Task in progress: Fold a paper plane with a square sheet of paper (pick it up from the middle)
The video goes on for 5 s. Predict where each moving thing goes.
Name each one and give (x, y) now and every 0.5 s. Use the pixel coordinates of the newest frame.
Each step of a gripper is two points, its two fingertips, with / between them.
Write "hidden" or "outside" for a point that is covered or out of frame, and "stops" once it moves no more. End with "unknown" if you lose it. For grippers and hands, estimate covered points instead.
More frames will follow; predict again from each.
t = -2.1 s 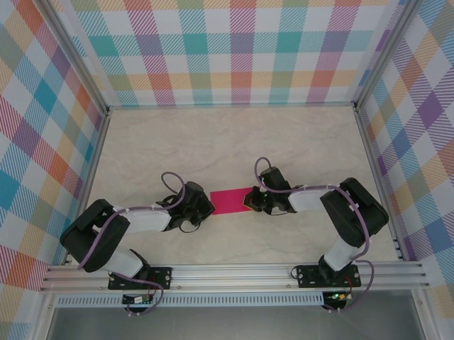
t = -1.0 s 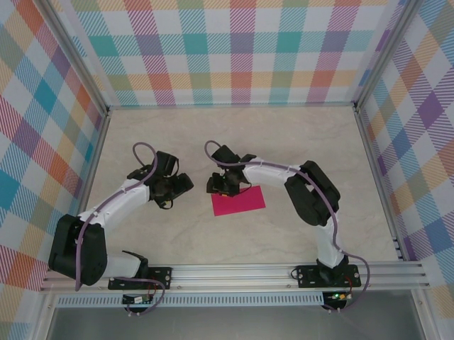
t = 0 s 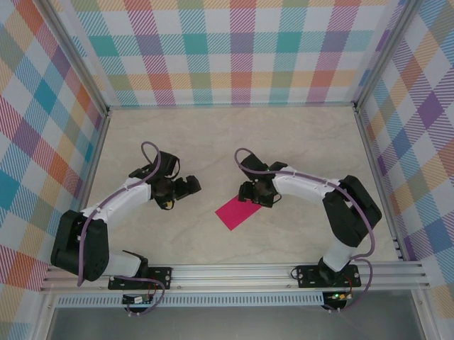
robot's left gripper: (174, 201)/(196, 190) (180, 204)/(201, 193) (205, 215)/(219, 206) (212, 219)/(223, 210) (213, 220)/(223, 212) (214, 217)/(226, 209) (215, 217)/(229, 210) (216, 218)/(229, 211) (220, 217)/(230, 212) (216, 216)/(228, 212) (213, 216)/(229, 211)
robot's right gripper: (244, 199)/(260, 203) (246, 193)/(261, 197) (236, 184)/(250, 187) stops

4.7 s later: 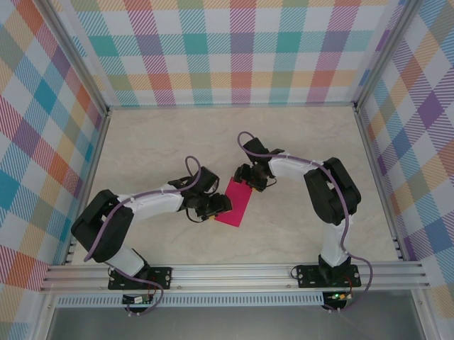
red paper sheet: (235, 202) (235, 202) (235, 202) (235, 202) (235, 202) (231, 198) (228, 196) stops
robot's left gripper: (217, 215)/(229, 210) (212, 217)/(229, 211) (215, 218)/(231, 212) (213, 218)/(230, 212) (220, 215)/(233, 209) (226, 210)/(239, 204) (221, 212)/(233, 207) (222, 211)/(230, 207) (226, 206)/(236, 202) (217, 211)/(221, 210) (215, 214)/(217, 213)
robot's right gripper: (237, 183)/(250, 189) (238, 184)/(251, 189) (238, 184)/(251, 189) (238, 184)/(251, 189) (238, 184)/(251, 189) (230, 179)/(242, 183) (232, 181)/(242, 184) (228, 193)/(233, 194) (228, 193)/(233, 194) (228, 193)/(233, 194) (224, 191)/(229, 193)

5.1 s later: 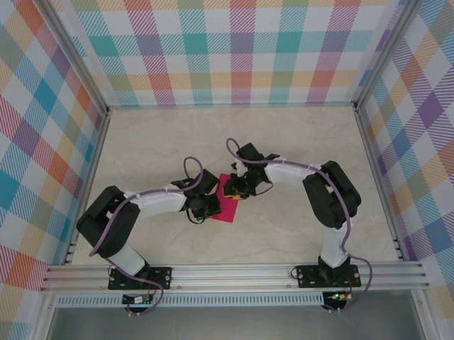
robot's left gripper: (215, 214)/(218, 213) (222, 206)/(228, 203) (227, 203)/(233, 200) (227, 205)/(235, 201) (226, 204)/(237, 200) (227, 205)/(240, 198) (228, 205)/(239, 199) (228, 206)/(239, 199) (229, 206)/(235, 203) stops
robot's right gripper: (225, 196)/(230, 197) (227, 201)/(232, 202) (232, 194)/(236, 195) (241, 192)/(247, 194) (239, 195)/(242, 197) (243, 197)/(248, 199) (244, 197)/(248, 199) (242, 196)/(247, 199) (236, 194)/(241, 197) (236, 197)/(239, 199) (235, 199)/(237, 200)

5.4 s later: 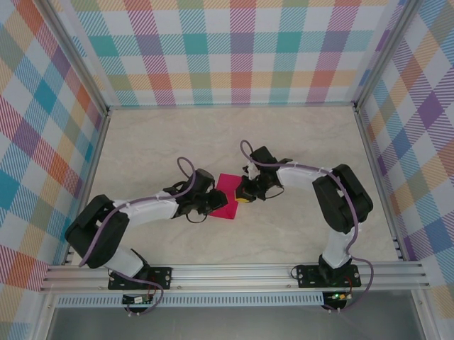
robot's left gripper: (220, 205)/(226, 202) (200, 212)/(204, 209) (194, 213)/(199, 210) (208, 205)/(212, 203) (218, 202)/(221, 200) (221, 201)/(224, 199) (223, 199)/(225, 197) (225, 199)/(227, 197) (224, 201)/(226, 200) stops
robot's right gripper: (236, 200)/(236, 200) (223, 199)/(223, 199) (218, 208)/(218, 208) (229, 203)/(229, 203) (232, 200)/(232, 200) (235, 200)/(235, 200) stops

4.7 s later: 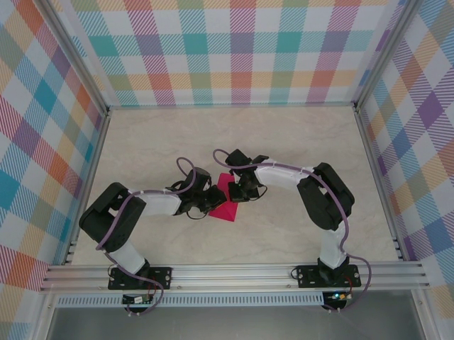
robot's right gripper: (236, 201)/(236, 201) (236, 201)/(236, 201) (236, 197)/(242, 197) (230, 204)/(230, 204) (228, 215)/(228, 215) (229, 216)/(229, 216) (228, 218)/(228, 218) (236, 226)/(236, 226) (228, 212)/(228, 212) (231, 216)/(231, 216) (231, 216)/(231, 216)

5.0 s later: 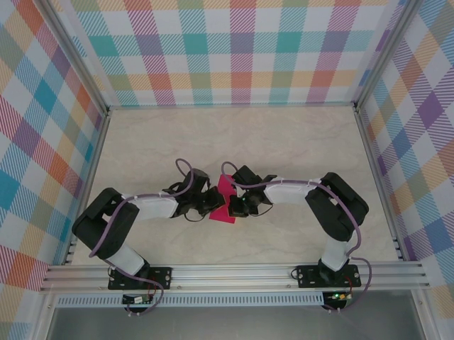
robot's left gripper: (224, 203)/(224, 203) (227, 208)/(227, 208) (225, 206)/(225, 206) (221, 198)/(221, 198) (208, 183)/(208, 183) (210, 191)/(212, 190) (210, 202)/(217, 197) (215, 204)/(222, 198) (221, 204)/(228, 200) (219, 201)/(226, 197) (228, 201)/(233, 199)
robot's right gripper: (231, 216)/(231, 216) (231, 216)/(231, 216) (232, 217)/(232, 217) (233, 218)/(233, 218) (232, 217)/(232, 217) (225, 197)/(232, 198) (234, 197)/(244, 198) (235, 202)/(236, 202) (240, 203)/(240, 203) stops

